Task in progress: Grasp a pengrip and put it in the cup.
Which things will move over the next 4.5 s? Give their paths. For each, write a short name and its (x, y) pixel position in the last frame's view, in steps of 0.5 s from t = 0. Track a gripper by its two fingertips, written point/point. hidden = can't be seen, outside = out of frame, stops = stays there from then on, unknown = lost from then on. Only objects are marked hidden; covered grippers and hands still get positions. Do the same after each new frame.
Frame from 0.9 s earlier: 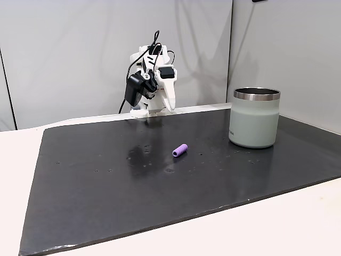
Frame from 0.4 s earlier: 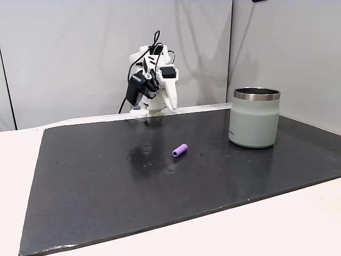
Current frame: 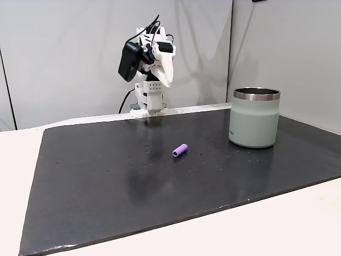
purple pen grip: (180, 150) (180, 150) (180, 150) (180, 150) (180, 150) (178, 147) (183, 129) (214, 92) (248, 79) hidden
white robot gripper: (168, 86)/(170, 82) (159, 78)/(161, 74) (155, 104)/(160, 102) (160, 124)/(172, 126) (166, 141)/(182, 145) (171, 145)/(182, 147) (180, 130)/(187, 132) (210, 93)/(219, 93) (243, 82)/(254, 79) (252, 84)/(270, 77)

